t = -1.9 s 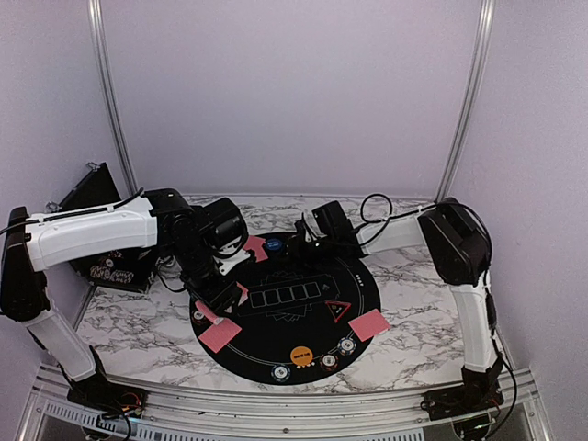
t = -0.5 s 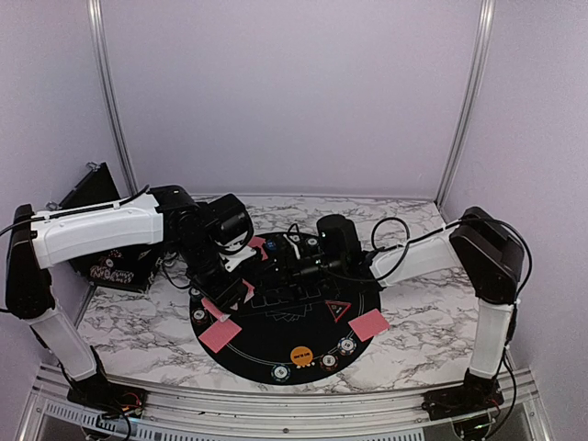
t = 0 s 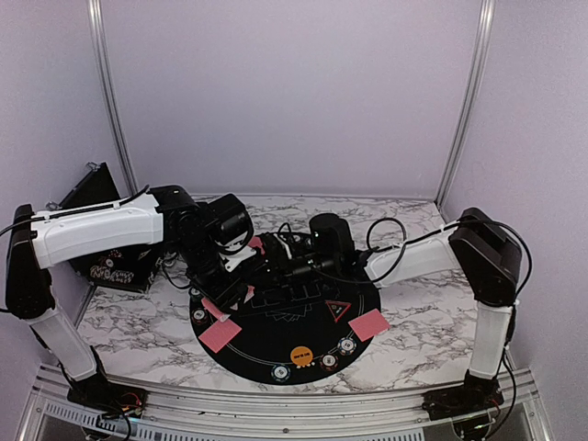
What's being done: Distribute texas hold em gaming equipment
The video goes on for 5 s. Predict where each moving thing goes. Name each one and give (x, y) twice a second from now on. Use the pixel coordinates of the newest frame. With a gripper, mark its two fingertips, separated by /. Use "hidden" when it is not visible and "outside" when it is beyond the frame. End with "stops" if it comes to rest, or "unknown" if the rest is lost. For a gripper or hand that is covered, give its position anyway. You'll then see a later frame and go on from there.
red-backed playing card: (227, 298) (227, 298) (227, 298) (229, 295) (231, 291) (233, 289) (234, 289) (234, 289) (236, 289) (253, 288) (297, 289)
robot's right gripper: (241, 280)/(249, 294) (237, 288)/(245, 301) (237, 290)/(245, 302) (240, 287)/(248, 298) (243, 284)/(251, 295) (245, 279)/(253, 291) (252, 278)/(257, 287) (254, 278)/(256, 283) (254, 282)/(255, 283) (262, 282)/(262, 282) (290, 268)/(290, 268)

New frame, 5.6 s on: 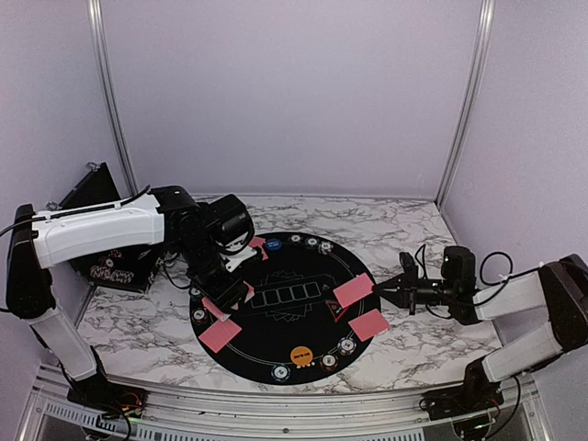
red-backed playing card: (354, 290) (371, 313) (372, 320) (374, 316) stops
robot's right gripper: (373, 288)/(373, 288) (390, 310)/(390, 310) (389, 313)/(393, 321) (396, 303)/(405, 312) (377, 281)/(387, 289) (329, 278)/(340, 288) (276, 274)/(286, 287) (257, 282)/(266, 296) (246, 279)/(253, 294) (236, 288)/(244, 301) (236, 291)/(246, 302)

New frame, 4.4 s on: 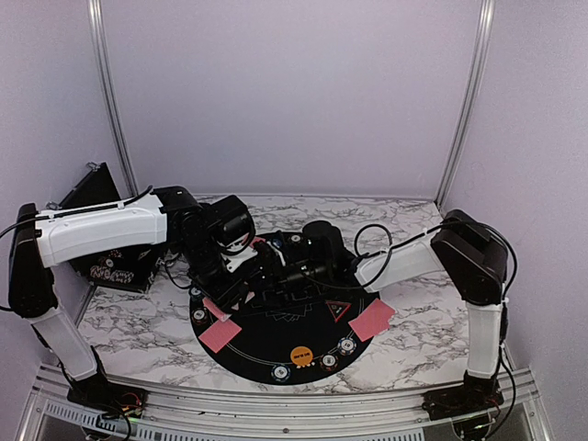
red-backed playing card: (228, 299) (227, 298) (230, 293) (232, 289) (234, 289) (234, 289) (234, 289) (234, 289) (238, 287) (256, 273) (256, 286)
robot's right gripper: (236, 287)/(244, 301) (236, 291)/(245, 303) (240, 286)/(249, 297) (243, 284)/(253, 295) (247, 279)/(256, 290) (254, 282)/(260, 290) (254, 280)/(257, 285) (254, 279)/(256, 283) (257, 283)/(257, 283) (275, 269)/(275, 269) (295, 266)/(295, 266)

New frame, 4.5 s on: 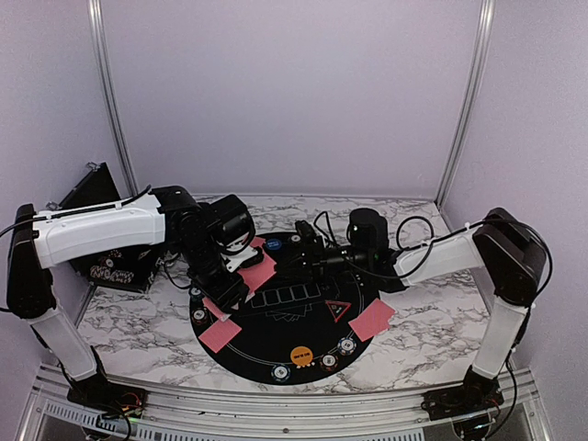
red-backed card deck: (227, 300) (227, 300) (227, 300) (227, 299) (226, 298) (225, 298) (222, 299) (215, 303) (208, 306) (198, 306) (191, 306)
red-backed playing card: (257, 272) (256, 287) (254, 302) (247, 316) (230, 326) (224, 331) stops
red-backed five of clubs card: (227, 298) (227, 298) (227, 298) (227, 297) (226, 296) (225, 296) (222, 298) (215, 301) (208, 304) (198, 304) (191, 304)
robot's left gripper: (221, 296)/(240, 312) (220, 296)/(240, 312) (220, 296)/(239, 312) (219, 295)/(239, 311) (219, 294)/(238, 310) (218, 294)/(237, 310) (215, 295)/(235, 311) (207, 301)/(226, 318) (200, 302)/(220, 317) (188, 304)/(209, 318) (183, 303)/(204, 317)
robot's right gripper: (277, 269)/(277, 269) (296, 266)/(296, 266) (294, 276)/(294, 276) (259, 315)/(259, 315) (242, 324)/(242, 324) (240, 326)/(242, 327) (236, 326)/(245, 331) (232, 322)/(246, 330) (231, 322)/(247, 328) (228, 323)/(245, 326) (224, 328)/(244, 323)

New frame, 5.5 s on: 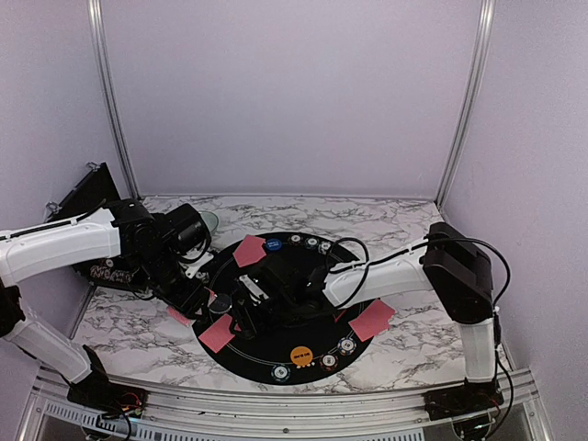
red-backed card deck: (191, 306) (193, 306) (210, 300) (215, 299) (219, 299) (224, 299) stops
red-backed five of clubs card: (191, 304) (193, 304) (210, 298) (215, 297) (219, 297) (224, 297) (225, 297) (225, 298) (227, 297) (230, 293) (231, 292)
robot's left gripper: (183, 304)/(204, 317) (185, 304)/(206, 317) (202, 298)/(223, 311) (215, 295)/(236, 309) stops
robot's right gripper: (231, 331)/(251, 323) (241, 303)/(261, 298) (264, 286)/(279, 290) (262, 273)/(273, 282) (249, 281)/(258, 293) (245, 278)/(254, 291) (236, 287)/(244, 299) (234, 290)/(243, 302) (238, 286)/(246, 298) (241, 285)/(248, 295) (244, 282)/(251, 293)

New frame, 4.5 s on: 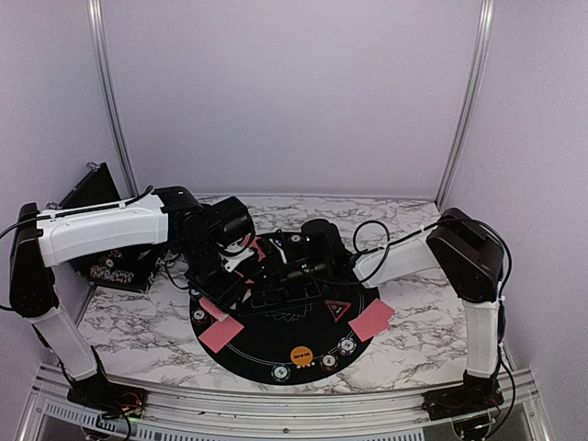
red-backed card deck: (225, 300) (225, 300) (225, 300) (225, 300) (225, 300) (224, 302) (218, 306) (209, 307) (198, 306) stops
red-backed five of clubs card: (230, 293) (231, 292) (232, 291) (233, 290) (233, 290) (244, 282) (263, 266) (273, 258) (273, 264) (271, 287) (258, 297)
robot's left gripper: (217, 297)/(237, 312) (217, 297)/(237, 313) (217, 298)/(237, 313) (217, 298)/(237, 313) (217, 298)/(237, 313) (216, 298)/(236, 313) (210, 305)/(230, 320) (195, 306)/(216, 319) (189, 305)/(210, 317) stops
robot's right gripper: (241, 284)/(248, 295) (244, 282)/(251, 292) (249, 283)/(254, 291) (250, 280)/(254, 285) (252, 283)/(253, 285) (262, 277)/(262, 277) (282, 261)/(282, 261) (301, 249)/(301, 249) (285, 267)/(285, 267) (269, 287)/(269, 287) (268, 309)/(276, 292)

